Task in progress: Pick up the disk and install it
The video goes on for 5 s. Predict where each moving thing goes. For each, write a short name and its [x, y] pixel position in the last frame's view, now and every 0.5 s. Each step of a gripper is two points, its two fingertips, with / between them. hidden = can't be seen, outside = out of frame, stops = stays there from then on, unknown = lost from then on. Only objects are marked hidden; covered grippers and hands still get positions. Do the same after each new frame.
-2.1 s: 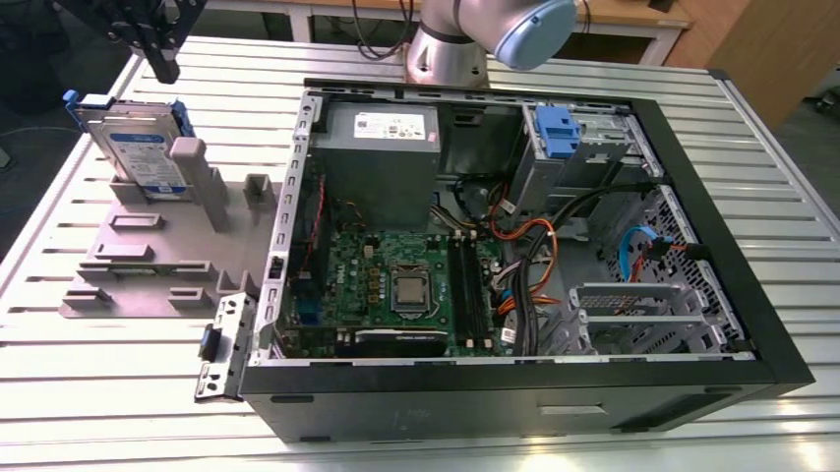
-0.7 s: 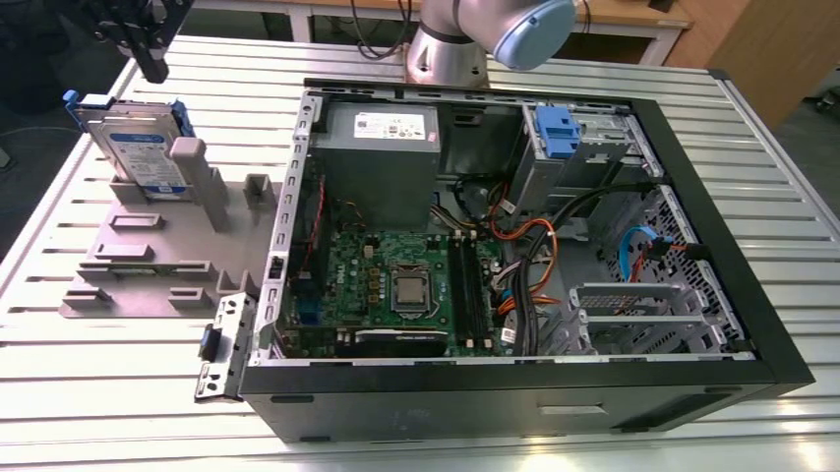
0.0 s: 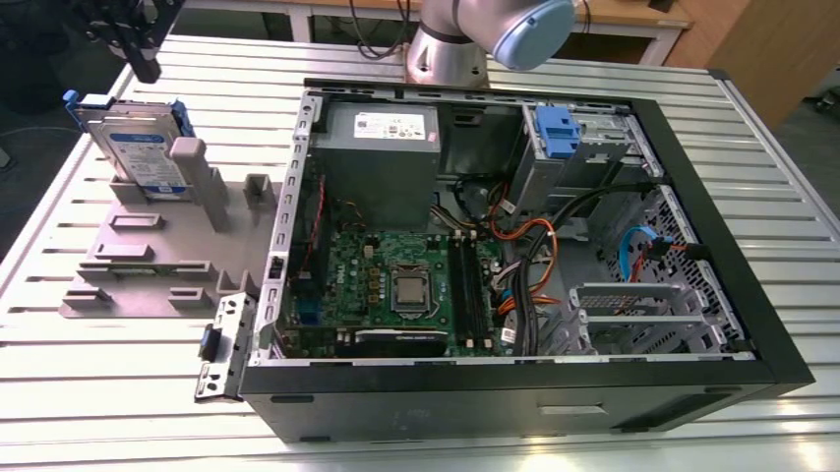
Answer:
black robot gripper: [151, 83]/[155, 59] [141, 83]/[145, 59] [130, 83]/[134, 59] [117, 83]/[122, 59] [105, 83]/[111, 59] [96, 83]/[101, 59] [91, 83]/[96, 59] [85, 83]/[91, 59] [80, 83]/[85, 59] stops

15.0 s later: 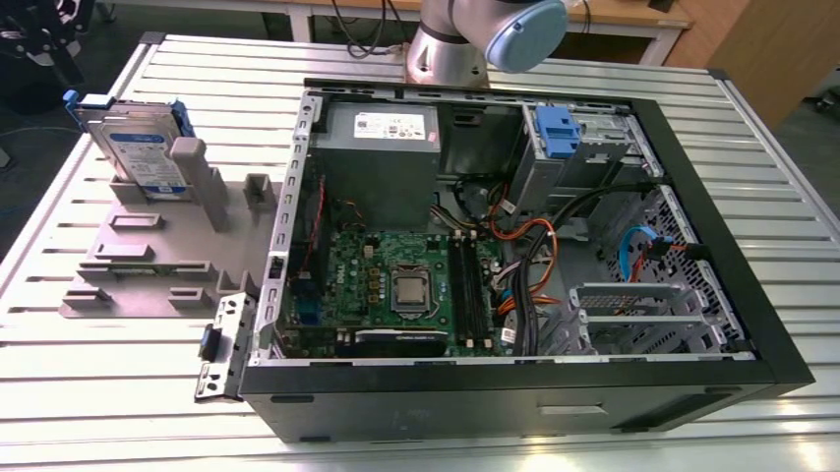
black robot gripper: [75, 83]/[77, 55] [75, 83]/[77, 55] [75, 83]/[77, 55] [75, 83]/[77, 55] [76, 83]/[77, 55] [77, 85]/[79, 57] [78, 88]/[81, 59] [79, 91]/[84, 61] [79, 95]/[86, 65] [80, 99]/[88, 69] [81, 103]/[90, 74]

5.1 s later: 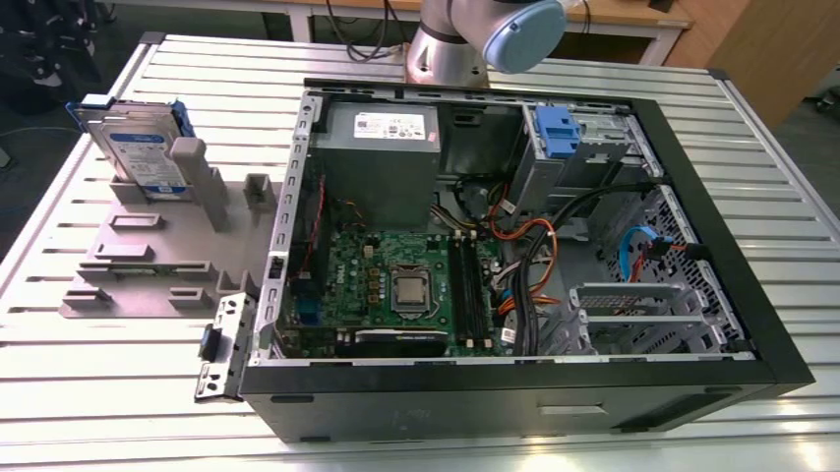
black robot gripper: [81, 104]/[91, 75] [82, 106]/[92, 77] [82, 108]/[94, 80] [83, 110]/[96, 83] [84, 112]/[97, 85] [85, 115]/[98, 87] [86, 117]/[99, 90] [87, 120]/[100, 92] [89, 122]/[102, 95] [91, 125]/[104, 98] [95, 129]/[106, 101]

